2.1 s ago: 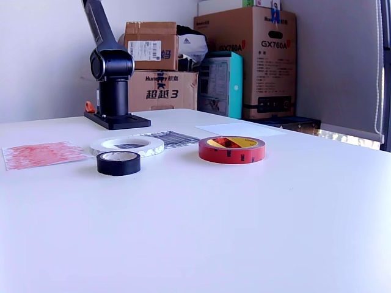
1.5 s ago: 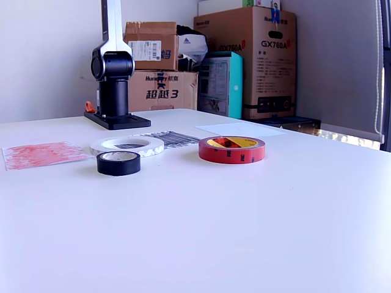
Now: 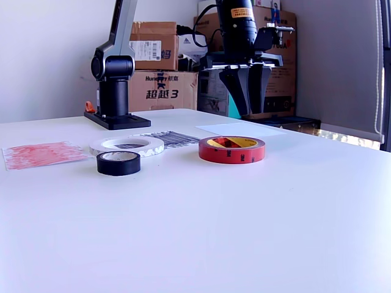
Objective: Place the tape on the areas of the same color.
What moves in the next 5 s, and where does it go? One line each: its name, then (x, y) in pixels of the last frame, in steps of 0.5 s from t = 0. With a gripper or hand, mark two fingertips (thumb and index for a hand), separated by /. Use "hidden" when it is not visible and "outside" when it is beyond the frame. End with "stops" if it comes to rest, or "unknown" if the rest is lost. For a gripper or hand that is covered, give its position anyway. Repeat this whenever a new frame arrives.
red tape roll: (232, 150) (232, 150) (232, 150) (232, 147) (233, 144) (207, 128) (141, 95) (78, 76) (24, 109) (38, 136) (44, 140)
black robot gripper: (244, 115)/(257, 113) (249, 132)/(264, 129) (250, 138)/(266, 134) (250, 139)/(265, 136) (251, 139)/(263, 136) (225, 125)/(235, 123) (160, 91)/(170, 90) (97, 71)/(108, 72) (46, 110)/(57, 112) (58, 136)/(70, 136) (64, 139)/(76, 139)

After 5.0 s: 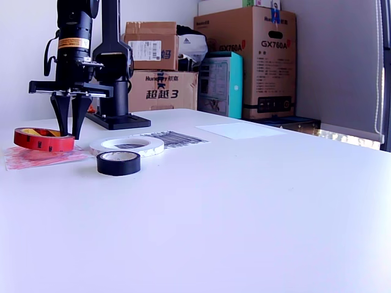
red tape roll: (44, 140) (45, 146) (44, 149) (55, 141) (92, 132) (133, 136) stops
black robot gripper: (64, 139)/(76, 139) (60, 139)/(78, 139) (60, 119)/(81, 121) (94, 99)/(114, 100) (142, 98)/(161, 98) (166, 98)/(183, 97) (138, 105)/(157, 105) (110, 112)/(130, 112) (104, 116)/(124, 116) (101, 121)/(122, 121) (95, 127)/(115, 127)
human hand: outside outside outside (17, 130)/(33, 131) (43, 130)/(56, 125) outside outside outside outside (2, 131)/(9, 140) outside

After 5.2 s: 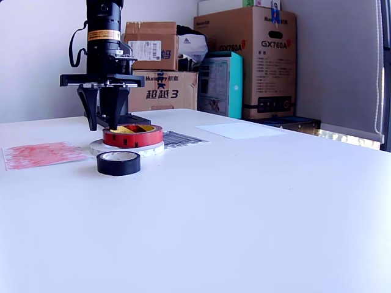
red tape roll: (133, 136) (132, 136) (129, 131) (119, 110) (74, 106) (46, 125) (40, 136) (41, 139) (41, 141) (41, 150) (41, 150)
black robot gripper: (93, 130)/(113, 130) (97, 132)/(112, 132) (98, 129)/(109, 129) (86, 107)/(98, 108) (43, 101)/(54, 103) (15, 119)/(26, 120) (8, 132)/(19, 132) (8, 134)/(19, 135) (8, 135)/(21, 136) (6, 132)/(26, 134) (18, 102)/(39, 104)

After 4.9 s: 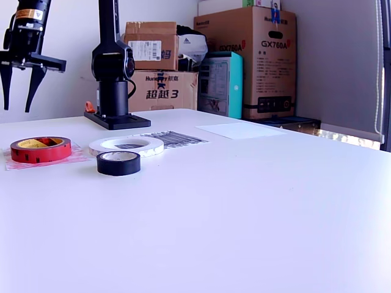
black robot gripper: (6, 110)/(27, 112) (66, 68)/(89, 71) (127, 80)/(150, 80) (133, 91)/(155, 90) (139, 101)/(161, 100) (145, 112)/(167, 110) (145, 123)/(166, 121) (141, 123)/(162, 122) (136, 133)/(158, 132) (138, 138)/(159, 136) (136, 141)/(160, 139)

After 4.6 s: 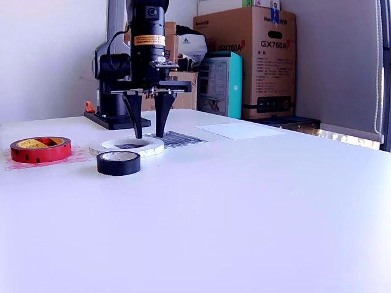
white tape roll: (126, 147) (126, 147) (126, 147) (126, 147) (123, 148) (119, 148) (149, 102) (230, 81) (241, 96) (248, 110) (243, 116)
black robot gripper: (139, 139)/(159, 137) (136, 142)/(160, 140) (137, 142)/(162, 140) (139, 142)/(164, 140) (136, 149)/(161, 147) (139, 149)/(155, 148) (167, 101)/(182, 100) (242, 78)/(251, 76) (250, 94)/(258, 93) (255, 109)/(262, 107) (250, 115)/(257, 113)

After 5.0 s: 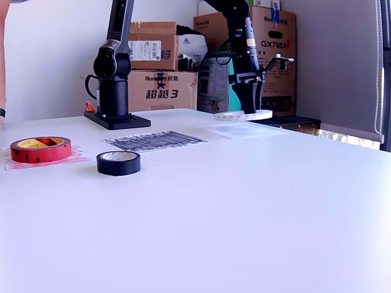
white tape roll: (243, 116) (240, 124) (243, 123) (243, 124) (244, 128) stops
black robot gripper: (250, 115)/(257, 113) (247, 123)/(254, 121) (250, 122)/(256, 120) (250, 122)/(256, 120) (251, 121)/(260, 117) (262, 106)/(270, 104) (233, 88)/(245, 87) (165, 91)/(182, 91) (120, 99)/(141, 99) (106, 118)/(130, 117) (111, 132)/(136, 132)

